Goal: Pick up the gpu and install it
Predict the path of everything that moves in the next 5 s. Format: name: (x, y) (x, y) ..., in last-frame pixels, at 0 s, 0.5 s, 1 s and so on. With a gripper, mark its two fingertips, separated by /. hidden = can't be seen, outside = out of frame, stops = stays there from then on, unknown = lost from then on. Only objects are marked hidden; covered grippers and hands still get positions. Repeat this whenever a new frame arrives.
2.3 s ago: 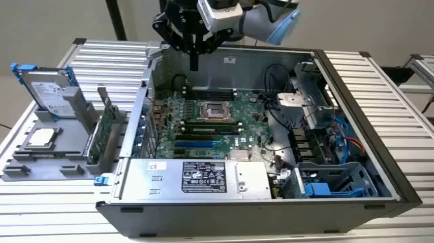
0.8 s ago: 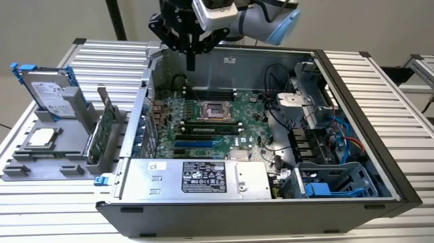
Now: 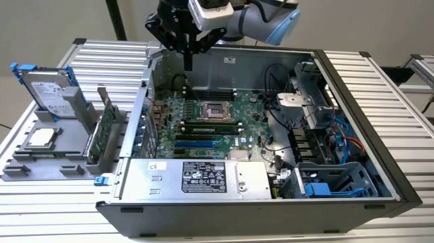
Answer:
gripper: (190, 69)/(190, 69) (188, 69)/(188, 69) (186, 69)/(186, 69) (184, 69)/(184, 69) (181, 69)/(181, 69) (179, 69)/(179, 69) (176, 69)/(176, 69) (174, 69)/(174, 69) (171, 69)/(171, 69) (168, 69)/(168, 69) (166, 69)/(166, 69)

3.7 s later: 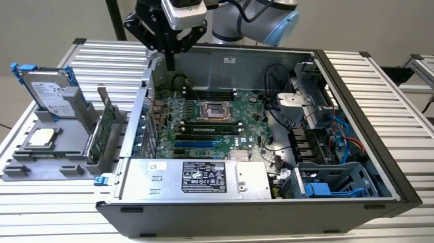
gripper: (173, 69)/(173, 69) (170, 69)/(170, 69) (167, 69)/(167, 69) (165, 69)/(165, 69) (162, 68)/(162, 68) (159, 68)/(159, 68) (157, 68)/(157, 68) (154, 68)/(154, 68) (151, 68)/(151, 68) (148, 68)/(148, 68) (145, 68)/(145, 68)

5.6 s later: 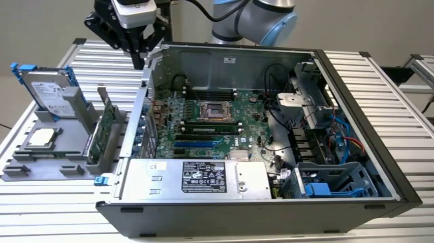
gripper: (141, 68)/(141, 68) (138, 68)/(138, 68) (135, 68)/(135, 68) (132, 68)/(132, 68) (129, 68)/(129, 68) (126, 67)/(126, 67) (123, 67)/(123, 67) (120, 67)/(120, 67) (117, 67)/(117, 67) (114, 67)/(114, 67) (111, 67)/(111, 67)

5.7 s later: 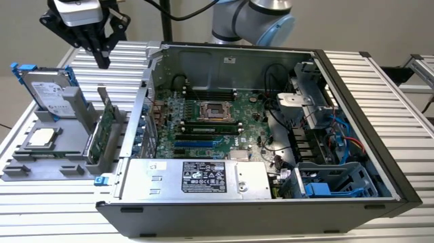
gripper: (107, 67)/(107, 67) (104, 67)/(104, 67) (101, 67)/(101, 67) (98, 67)/(98, 67) (95, 67)/(95, 67) (92, 67)/(92, 67) (89, 66)/(89, 66) (86, 66)/(86, 66) (83, 66)/(83, 66) (80, 66)/(80, 66) (78, 66)/(78, 66)

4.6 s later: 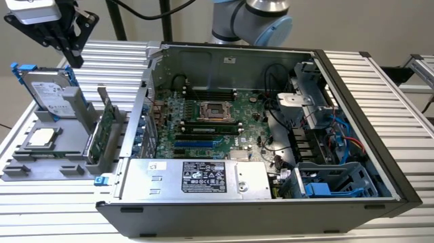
gripper: (80, 66)/(80, 66) (78, 66)/(78, 66) (77, 67)/(77, 67) (76, 67)/(76, 67) (76, 68)/(76, 68) (74, 71)/(74, 71) (72, 74)/(72, 74) (70, 77)/(70, 77) (69, 80)/(69, 80) (67, 82)/(67, 82) (66, 84)/(66, 84)

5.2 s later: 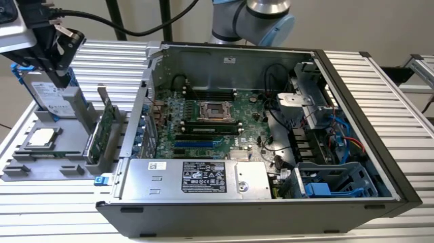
gripper: (66, 85)/(66, 85) (64, 87)/(64, 87) (63, 89)/(63, 89) (62, 91)/(62, 91) (61, 93)/(61, 93) (60, 94)/(60, 94) (59, 94)/(59, 94) (58, 94)/(58, 94) (58, 94)/(58, 94) (58, 94)/(58, 94) (82, 90)/(25, 87)

